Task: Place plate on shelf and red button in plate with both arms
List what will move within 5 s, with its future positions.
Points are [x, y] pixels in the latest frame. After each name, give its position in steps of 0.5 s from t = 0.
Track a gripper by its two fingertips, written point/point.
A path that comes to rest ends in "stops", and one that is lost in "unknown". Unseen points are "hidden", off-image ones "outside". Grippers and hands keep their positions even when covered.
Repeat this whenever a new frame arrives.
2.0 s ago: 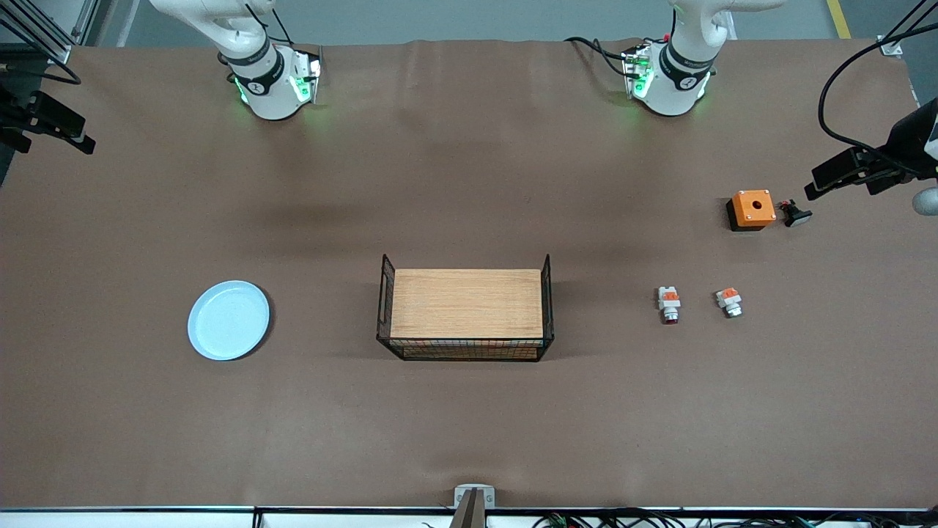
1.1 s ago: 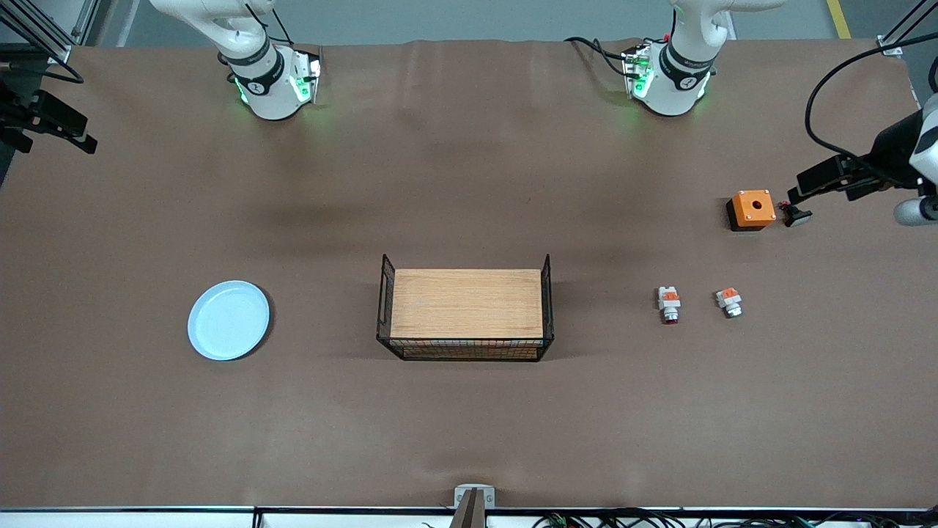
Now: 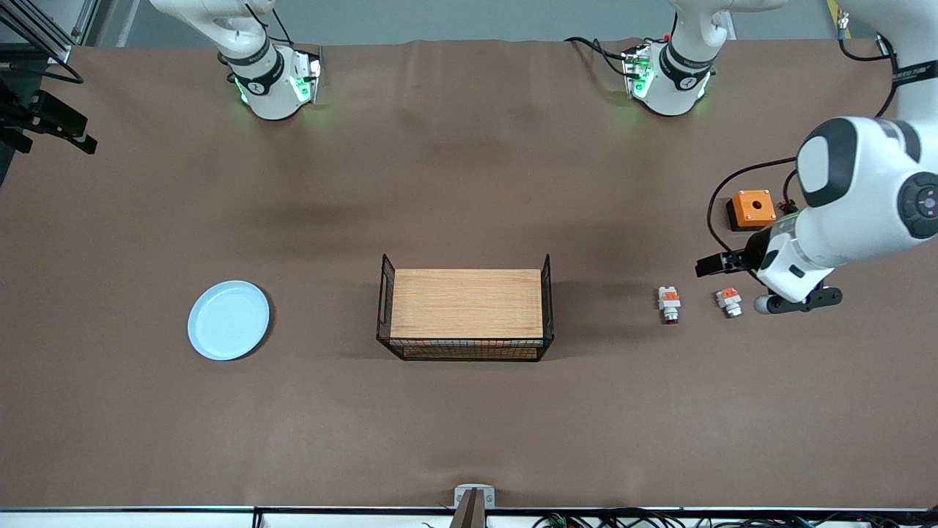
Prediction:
red push button with white and orange body: [668, 304] [668, 304] [668, 304] [668, 304] [668, 304] [668, 304] [672, 307] [676, 311] [691, 308] [710, 302] [719, 289]
robot's left gripper: [700, 273]/[741, 267] [678, 295]/[717, 290] [663, 305]/[701, 302] [657, 303]/[694, 302] [653, 304]/[682, 304] [660, 305]/[676, 305] [660, 306]/[677, 306] [665, 311]/[682, 311] [679, 311]/[696, 310] [696, 303]/[715, 303] [713, 283]/[733, 282]
robot's right gripper: [32, 148]/[93, 148] [32, 148]/[92, 149] [32, 148]/[92, 149] [29, 147]/[89, 148] [34, 154]/[94, 156] [55, 208]/[109, 209] [91, 266]/[137, 268] [132, 298]/[171, 302] [161, 317]/[198, 320] [170, 317]/[207, 318] [181, 318]/[204, 319]

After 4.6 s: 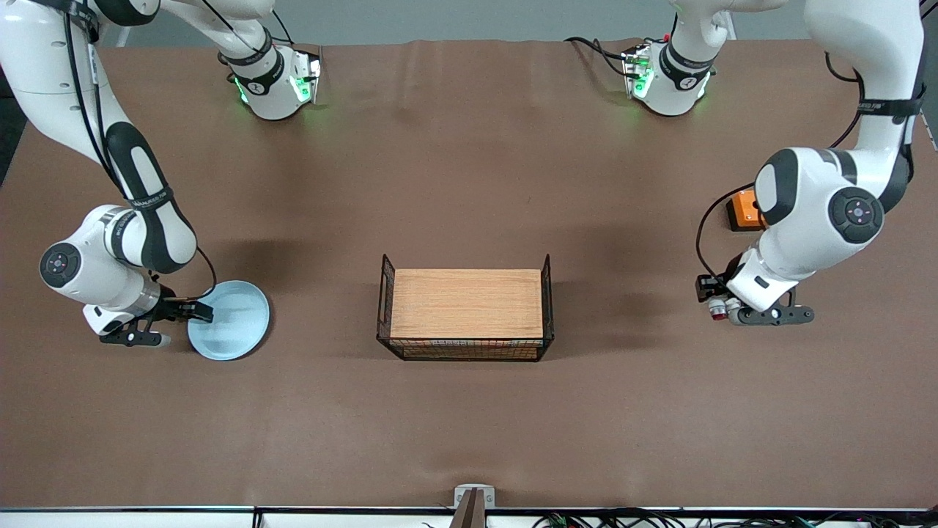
light blue plate: [229, 320] [229, 321] [226, 319] [204, 301] [203, 259] [292, 222] [380, 218] [431, 241] [456, 266] [464, 284] [462, 293]
red push button with white and orange body: [715, 301] [721, 285] [723, 272] [713, 270] [708, 270] [708, 270] [708, 270] [709, 270] [711, 270] [709, 268] [693, 261]
robot's left gripper: [701, 299]/[720, 298] [716, 278]/[736, 277] [709, 268]/[729, 267] [694, 266]/[714, 263] [689, 265]/[710, 262] [690, 264]/[711, 261] [691, 263]/[711, 260] [690, 263]/[711, 260] [692, 265]/[713, 261] [693, 267]/[713, 260] [680, 268]/[697, 256]
robot's right gripper: [172, 317]/[207, 318] [186, 318]/[202, 319] [190, 318]/[192, 319] [155, 294]/[157, 294] [158, 229]/[159, 230] [263, 176]/[264, 178] [363, 158]/[363, 159] [434, 191]/[434, 192] [458, 217]/[458, 219] [467, 237]/[467, 238] [465, 247]/[465, 248]

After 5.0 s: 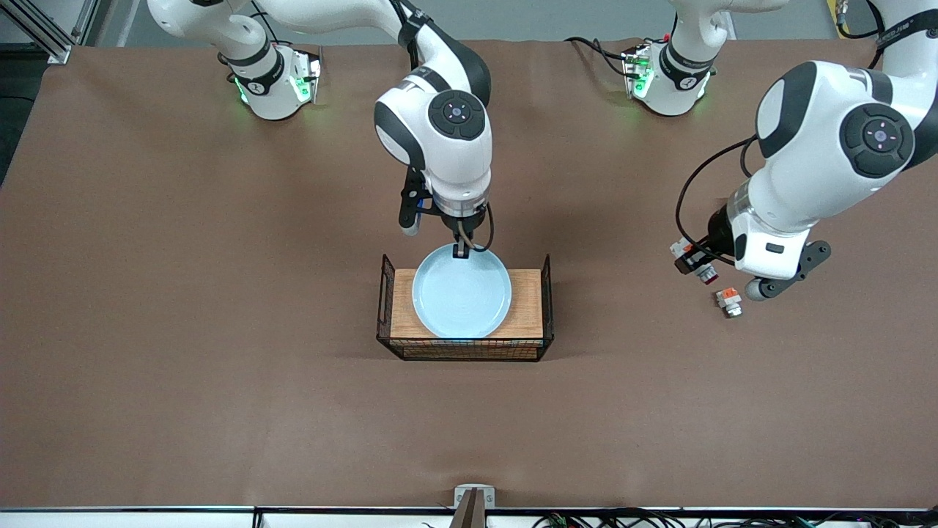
red push button with white and orange body: [693, 261] [681, 259] [669, 258] [640, 254] [584, 254] [529, 269] [491, 285] [471, 291] [466, 292] stops
robot's left gripper: [680, 268]/[697, 256] [662, 266]/[676, 250] [657, 269]/[667, 252] [636, 267]/[644, 248] [576, 263]/[578, 242] [524, 282]/[522, 261] [483, 299]/[482, 279] [464, 303]/[464, 284] [459, 303]/[459, 285] [459, 313]/[459, 277] [484, 328]/[480, 284]
robot's right gripper: [465, 247]/[465, 248] [462, 249]/[460, 261] [463, 237]/[460, 276] [434, 242]/[441, 285] [312, 228]/[345, 268] [189, 226]/[235, 255] [96, 223]/[148, 240] [54, 215]/[112, 225] [44, 218]/[106, 222] [36, 218]/[99, 221] [33, 217]/[97, 221]

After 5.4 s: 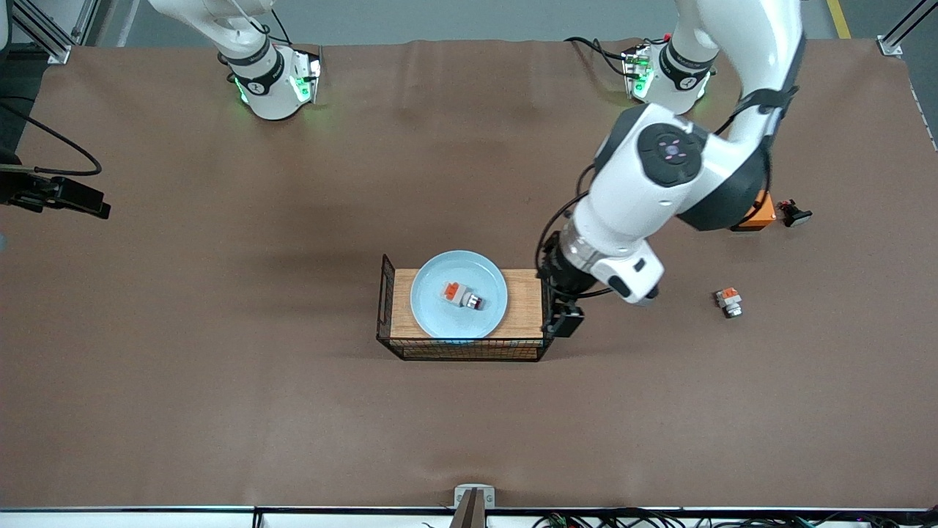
robot's left gripper: [547, 328]/[543, 279] [628, 306]/[646, 266] [691, 277]/[733, 261] [784, 256]/[832, 249] [814, 227]/[868, 220] [810, 227]/[866, 223] [816, 230]/[871, 225] [824, 229]/[882, 224] [823, 232]/[882, 228] [817, 228]/[878, 225] [825, 210]/[889, 206]
robot's right gripper: [44, 206]/[105, 212] [42, 206]/[103, 211] [27, 194]/[88, 198] [24, 171]/[86, 174] [15, 160]/[78, 160] [16, 162]/[79, 161] [17, 162]/[79, 161] [18, 162]/[80, 161] [17, 163]/[79, 162] [11, 165]/[75, 164] [18, 173]/[81, 171]

